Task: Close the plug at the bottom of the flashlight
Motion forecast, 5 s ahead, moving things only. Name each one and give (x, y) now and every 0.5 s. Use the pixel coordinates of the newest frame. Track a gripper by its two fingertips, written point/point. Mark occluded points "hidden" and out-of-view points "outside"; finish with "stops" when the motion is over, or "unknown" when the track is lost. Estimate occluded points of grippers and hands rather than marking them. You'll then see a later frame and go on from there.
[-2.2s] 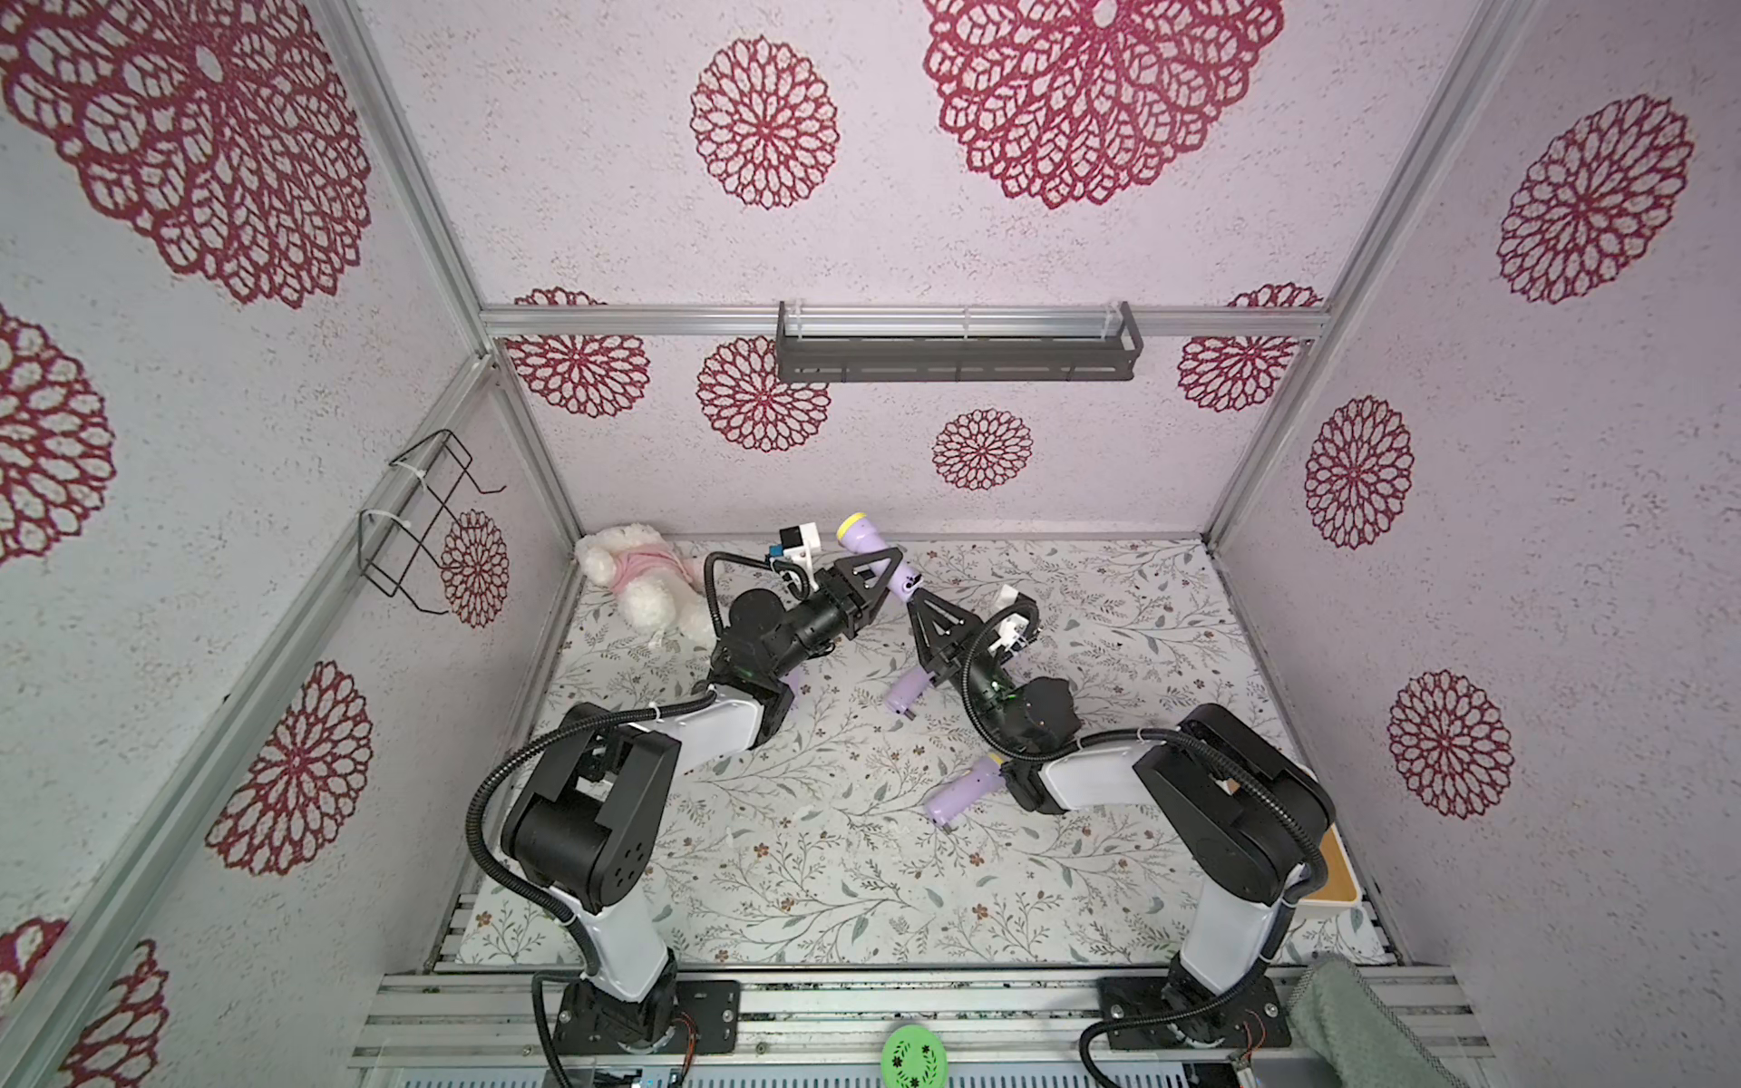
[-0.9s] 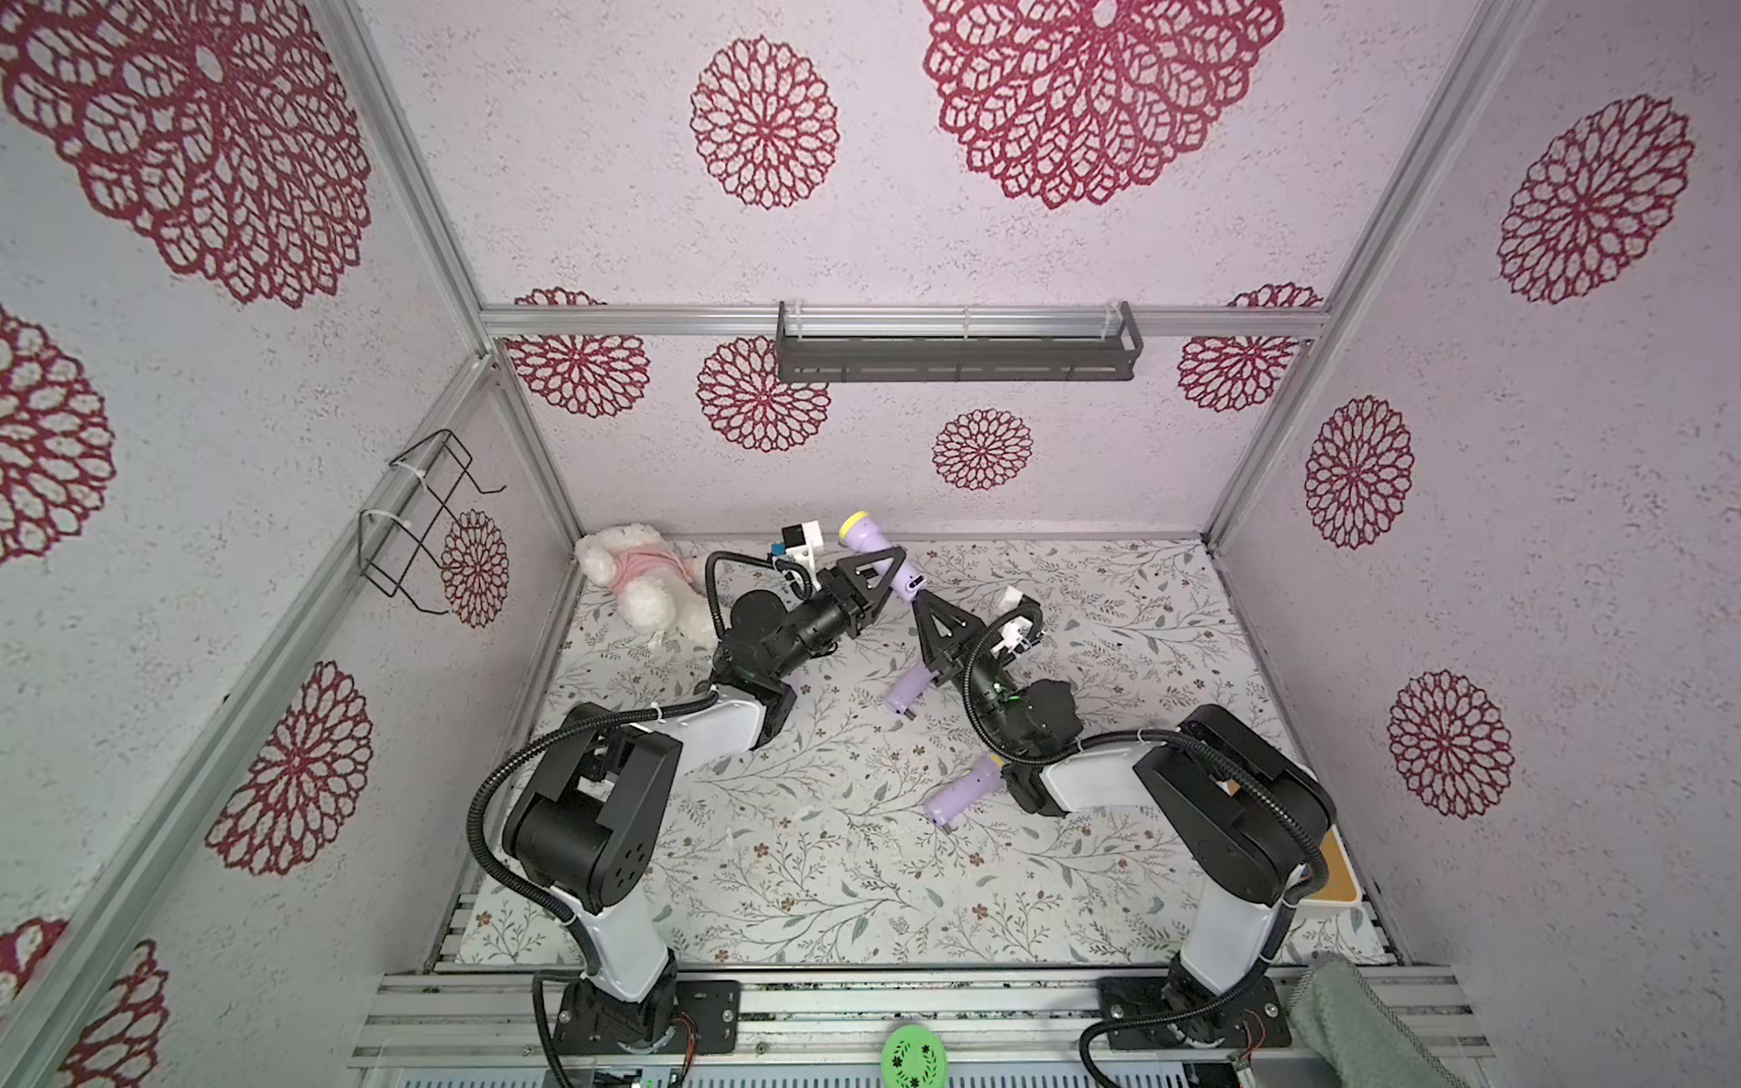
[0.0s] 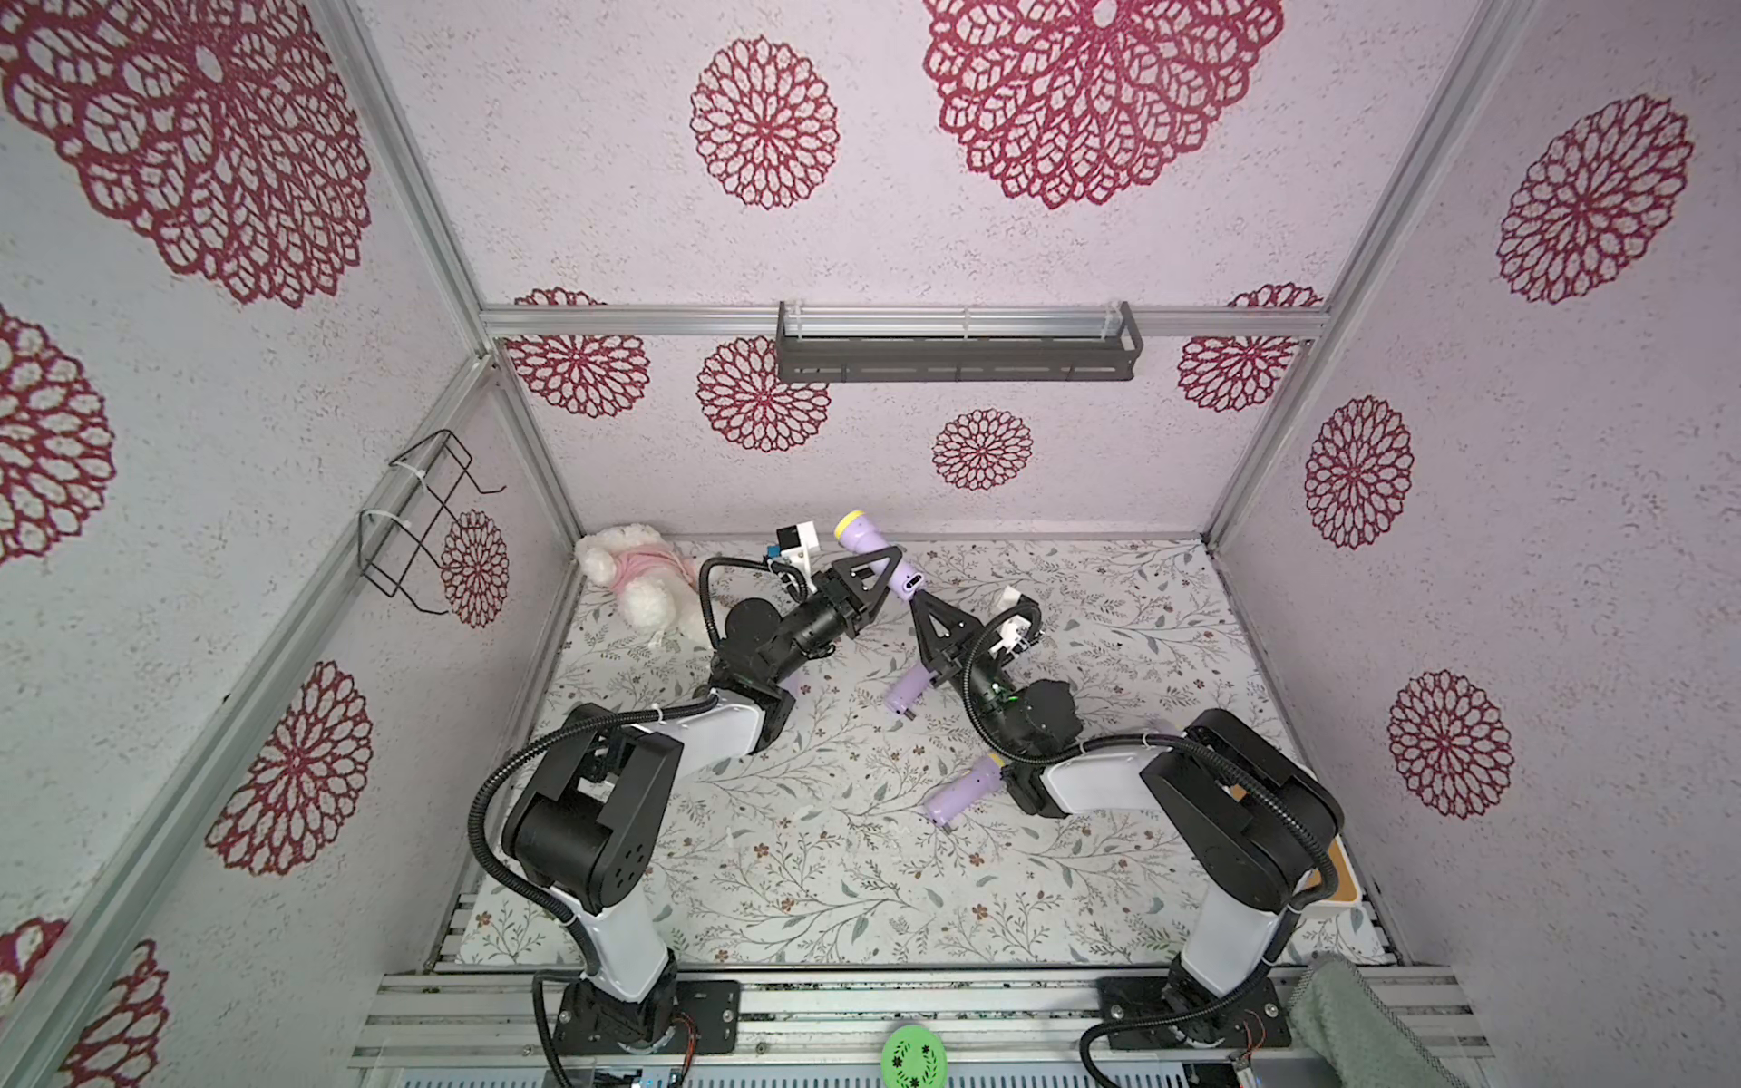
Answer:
purple flashlight with yellow head: (876, 552) (870, 558) (870, 560) (867, 571) (846, 597) (846, 644) (841, 657) (836, 666) stops
robot's left gripper: (904, 567)/(904, 557) (900, 569)/(899, 559) (898, 571)/(898, 562) (880, 584)/(883, 572) (853, 611)/(868, 597) (840, 658)/(863, 650) (825, 675)/(848, 671) (821, 678)/(844, 677) stops
robot's right gripper: (919, 592)/(916, 598) (917, 595)/(913, 601) (919, 597)/(913, 608) (939, 602)/(943, 625) (974, 600)/(1009, 623) (993, 636)/(1056, 638) (981, 678)/(1043, 670) stops

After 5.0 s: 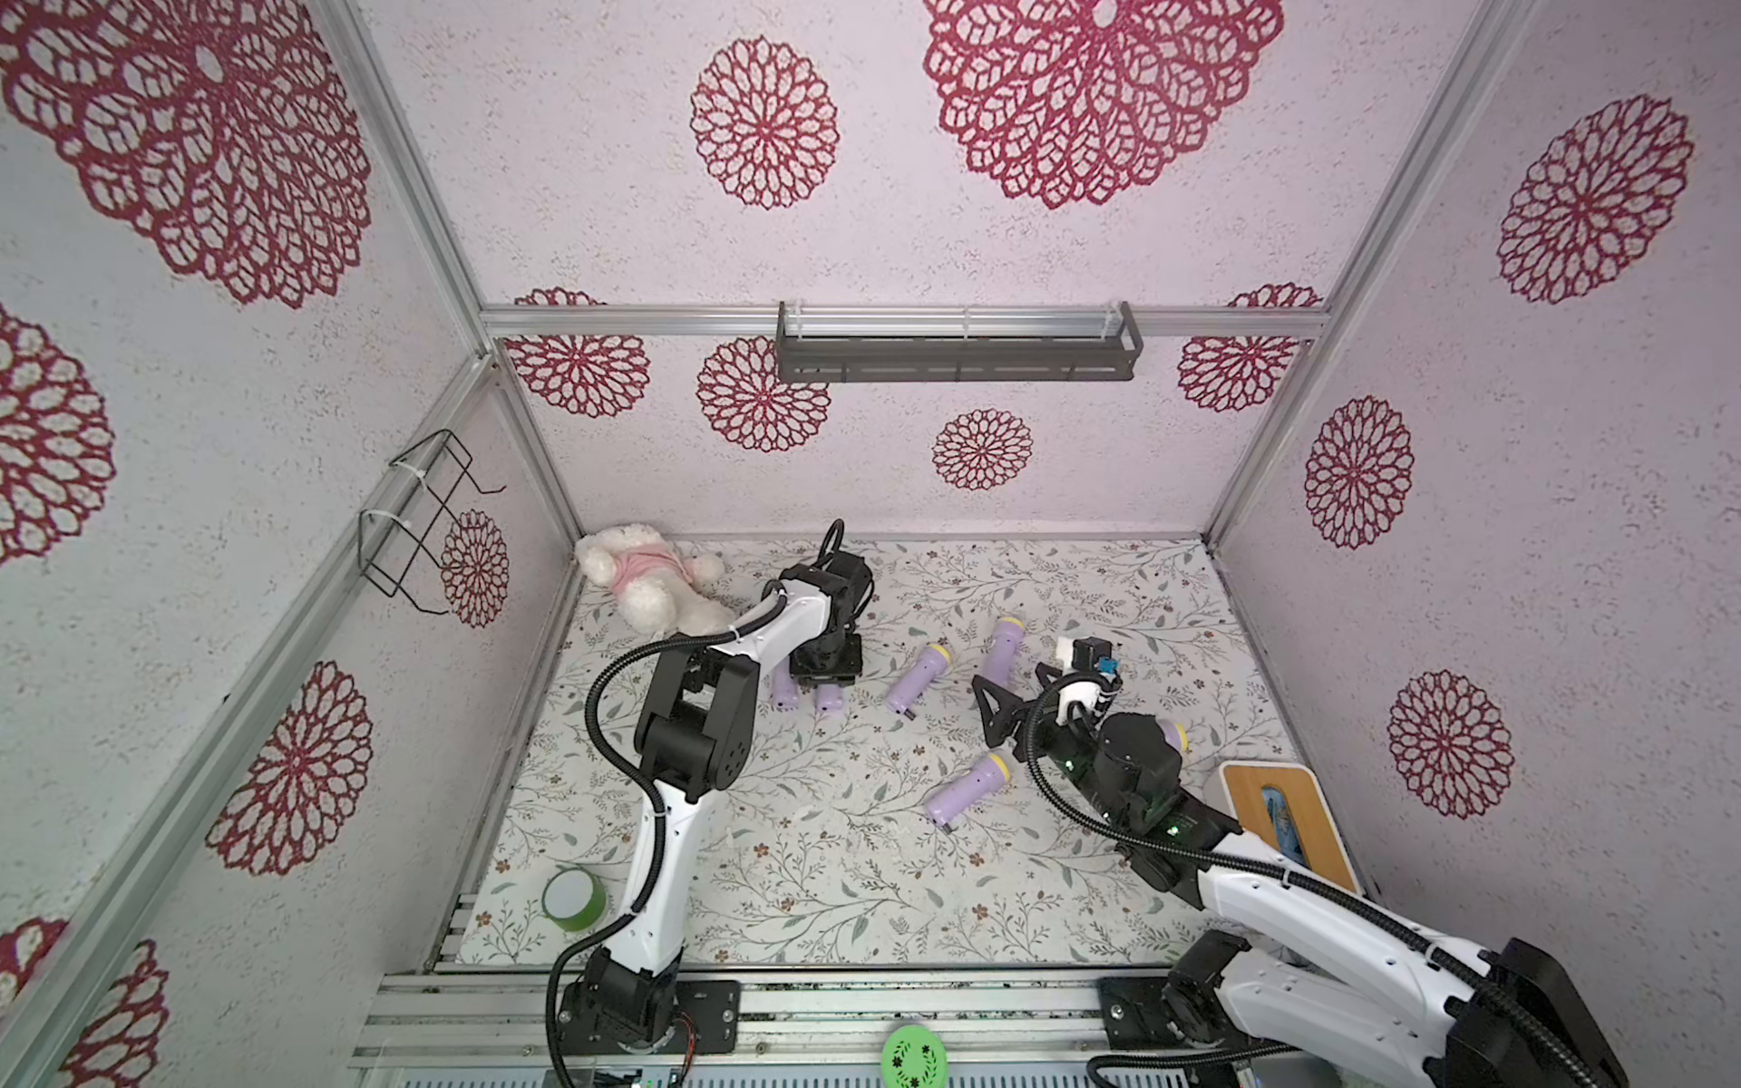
robot's left gripper: (817, 685)/(840, 685) (810, 684)/(838, 683) (809, 672)/(840, 671) (811, 659)/(845, 660) (840, 635)/(883, 636) (882, 643)/(937, 655) (891, 673)/(938, 689) (892, 680)/(932, 697) stops
robot's right gripper: (975, 680)/(1035, 668) (975, 680)/(1035, 668) (975, 680)/(1035, 668) (977, 683)/(1036, 671) (981, 679)/(1040, 667) (1018, 675)/(1081, 673) stops

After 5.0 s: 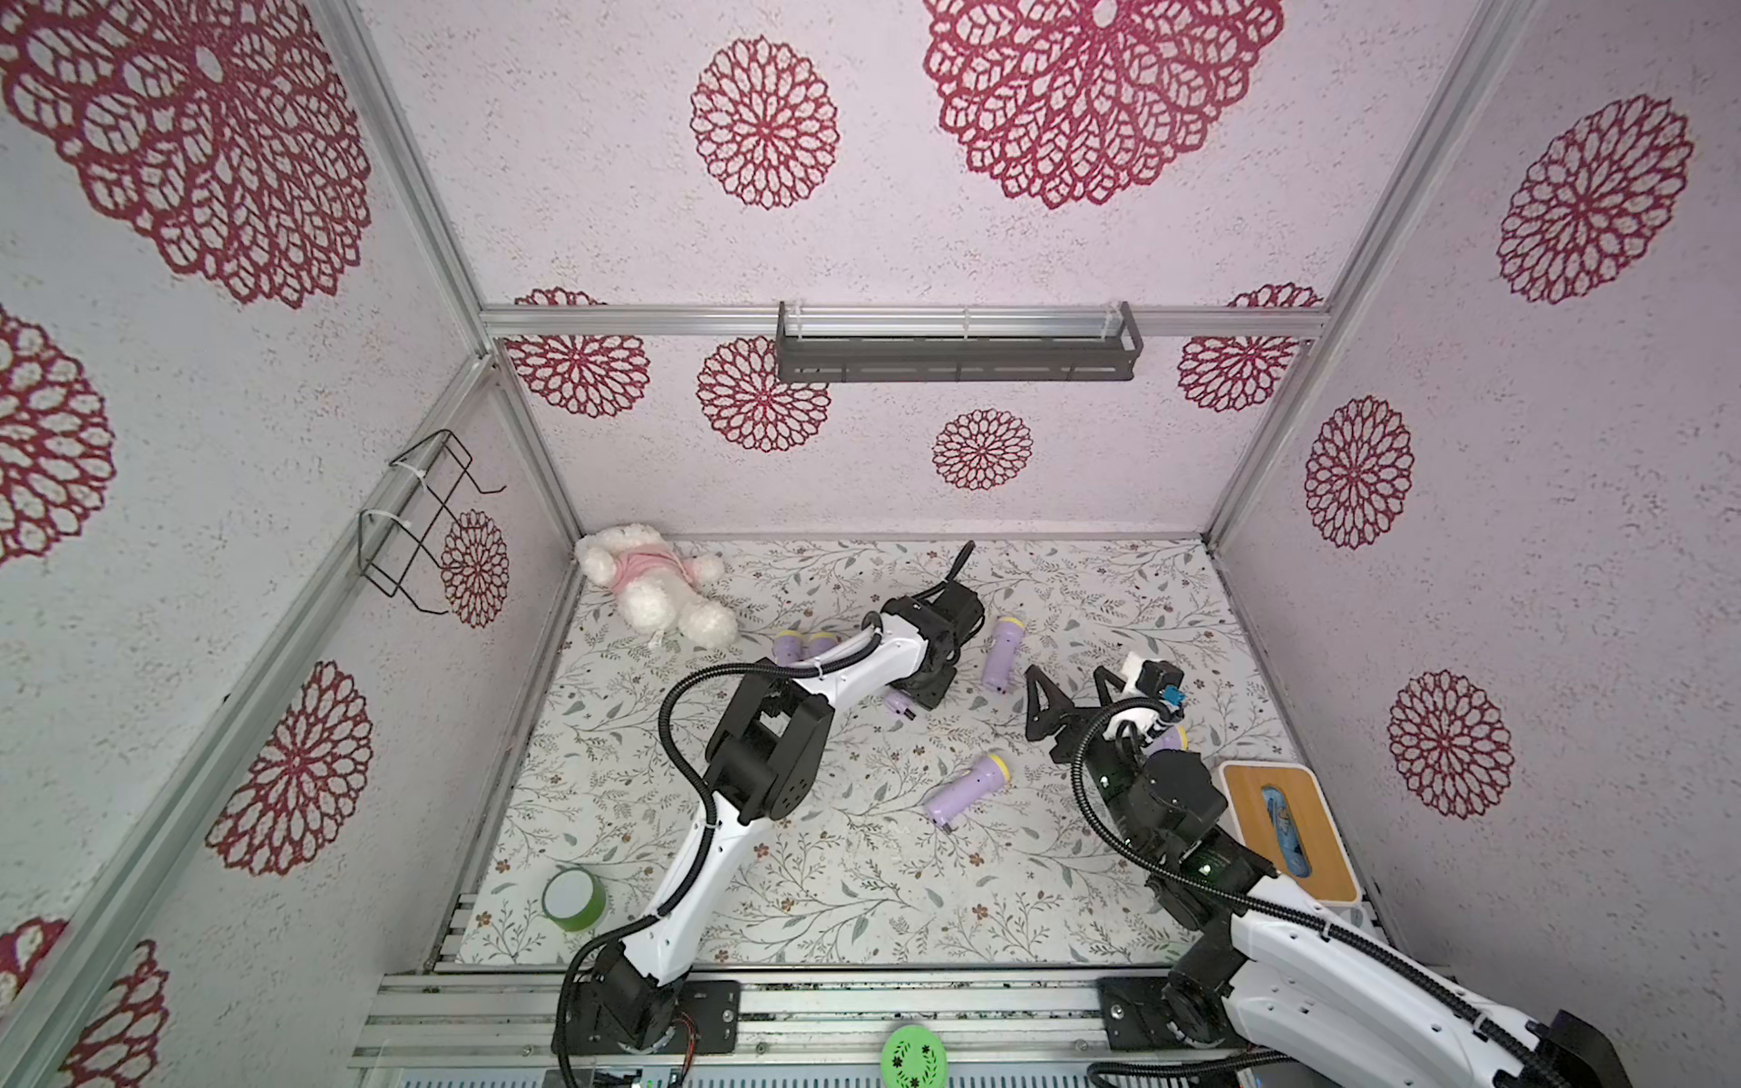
purple flashlight with yellow head: (917, 677) (919, 677) (919, 677) (910, 643) (880, 611) (856, 596) (841, 584) (832, 573) stops
robot's left gripper: (897, 679)/(924, 695) (900, 682)/(922, 696) (900, 683)/(921, 696) (899, 653)/(923, 661) (875, 632)/(899, 626) (855, 611)/(870, 598) (849, 599)/(857, 583) (844, 588)/(847, 571) stops
robot's right gripper: (1030, 670)/(1094, 670) (1030, 670)/(1094, 670) (1030, 670)/(1094, 670) (1024, 673)/(1088, 673) (985, 659)/(1042, 656) (931, 634)/(969, 643) (902, 614)/(911, 640) (887, 603)/(883, 634) (871, 601)/(865, 627) (858, 599)/(854, 618) (855, 602)/(852, 617)

